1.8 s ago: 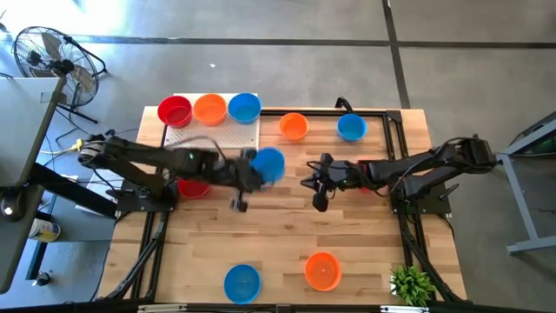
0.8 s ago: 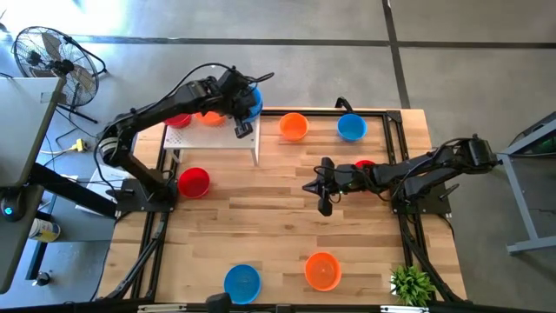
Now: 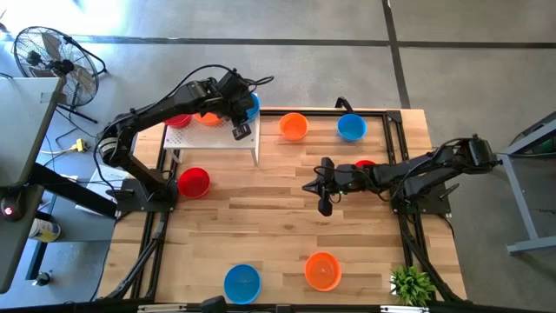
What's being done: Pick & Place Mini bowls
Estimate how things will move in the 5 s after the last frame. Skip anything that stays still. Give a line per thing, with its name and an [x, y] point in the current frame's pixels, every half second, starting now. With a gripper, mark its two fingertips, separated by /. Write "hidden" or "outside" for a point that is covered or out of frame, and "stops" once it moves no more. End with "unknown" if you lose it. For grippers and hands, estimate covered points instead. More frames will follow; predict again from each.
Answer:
robot's left gripper: [246, 114]/[247, 117] [248, 114]/[249, 116] [270, 126]/[270, 126] [272, 143]/[272, 143] [274, 146]/[274, 146] [268, 160]/[268, 160] [259, 163]/[259, 163] [259, 171]/[259, 171] stops
robot's right gripper: [302, 188]/[302, 188] [302, 188]/[302, 188] [302, 186]/[302, 186] [301, 185]/[301, 185] [301, 184]/[301, 183] [301, 182]/[301, 182] [302, 179]/[302, 178] [326, 184]/[330, 179] [352, 182]/[362, 179] [351, 180]/[357, 177] [338, 194]/[346, 188]

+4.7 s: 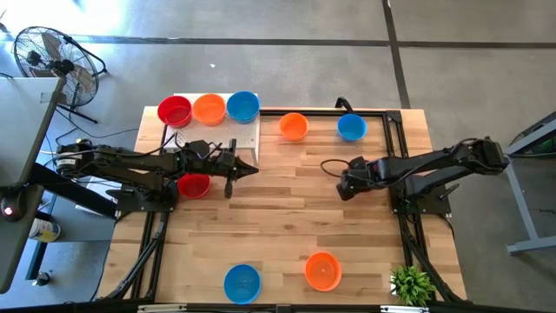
orange mini bowl: [322, 271] [322, 271] [322, 271] [322, 271] [322, 271] [316, 265] [298, 237] [275, 211] [264, 204] stops
robot's right gripper: [349, 186]/[357, 183] [331, 201]/[338, 194] [323, 245]/[328, 233] [322, 258]/[325, 244] [319, 262]/[320, 250] [314, 251]/[314, 251] [301, 226]/[301, 226] [279, 195]/[279, 195] [273, 195]/[274, 195] [269, 195]/[269, 194] [266, 195]/[269, 191]

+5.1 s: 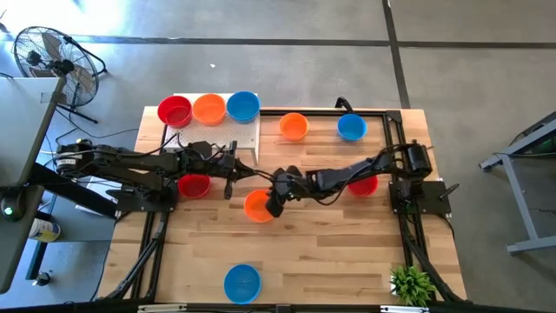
orange mini bowl: [261, 206] [261, 206] [261, 206] [261, 206] [261, 206] [261, 206] [261, 206] [262, 203] [264, 174] [237, 126] [209, 103]
robot's left gripper: [258, 174]/[258, 174] [258, 174]/[258, 174] [258, 175]/[258, 175] [258, 180]/[258, 180] [254, 198]/[253, 199] [256, 215]/[255, 224] [256, 215]/[256, 222] [263, 221]/[263, 221] [264, 193]/[264, 193] [236, 144]/[236, 144] [214, 116]/[214, 116]
robot's right gripper: [266, 193]/[269, 189] [267, 195]/[267, 195] [268, 192]/[268, 192] [295, 174]/[295, 173] [310, 175]/[310, 175] stops

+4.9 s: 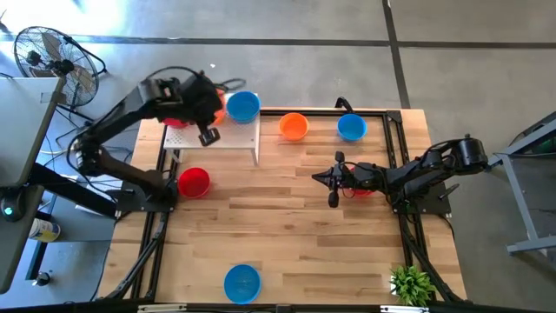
red mini bowl: [194, 183] [194, 183] [194, 183] [194, 183] [194, 183] [194, 183] [194, 183] [194, 183] [197, 183] [207, 185] [230, 167]
robot's left gripper: [216, 118]/[216, 118] [215, 114]/[215, 114] [216, 116]/[216, 116] [215, 115]/[217, 119] [210, 115]/[213, 120] [219, 165]/[219, 166] [207, 182]/[207, 182] [203, 188]/[205, 191] [199, 189]/[203, 194] [213, 198]/[213, 198] [240, 181]/[240, 181]

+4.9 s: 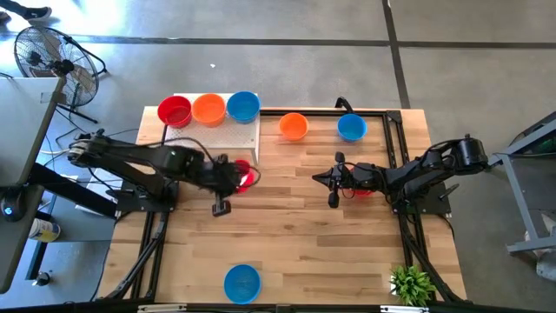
red mini bowl: [237, 176] [199, 132] [176, 105] [172, 100] [171, 101] [171, 106] [173, 110] stops
robot's left gripper: [239, 190]/[239, 191] [209, 128]/[209, 128] [187, 106]/[187, 106] [184, 104]/[185, 104] [186, 105]/[186, 105] [184, 112]/[184, 112] [185, 114]/[186, 115] [182, 105]/[187, 108] [197, 111]/[197, 111] [241, 146]/[241, 146] [248, 162]/[248, 162]
robot's right gripper: [312, 177]/[312, 177] [312, 177]/[312, 177] [312, 177]/[312, 177] [312, 177]/[312, 177] [312, 178]/[312, 178] [312, 179]/[312, 179] [312, 179]/[312, 179] [312, 179]/[312, 179] [312, 179]/[312, 179] [312, 177]/[312, 177] [317, 162]/[317, 161]

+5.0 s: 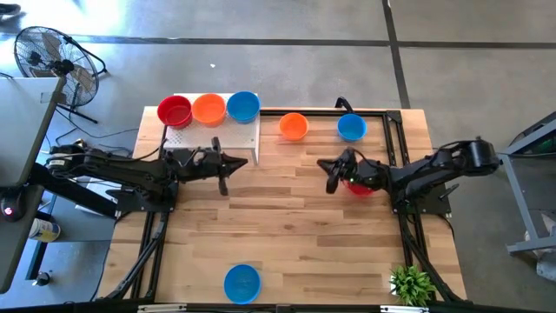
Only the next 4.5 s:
blue mini bowl: [352, 127] [352, 127] [352, 127] [345, 130] [338, 134] [320, 151] [286, 184] [269, 193] stops
robot's left gripper: [248, 162]/[248, 162] [249, 167]/[249, 167] [249, 167]/[249, 167] [249, 167]/[249, 167] [249, 168]/[249, 168] [249, 168]/[249, 168] [249, 170]/[249, 170] [249, 170]/[249, 170] [249, 171]/[249, 171] [251, 176]/[251, 176]
robot's right gripper: [317, 162]/[317, 161] [343, 141]/[349, 141] [361, 133]/[368, 134] [360, 132]/[367, 134] [357, 133]/[358, 133] [330, 148]/[330, 148] [293, 176]/[293, 176] [276, 182]/[277, 182] [270, 177]/[273, 172] [297, 177]/[297, 176]

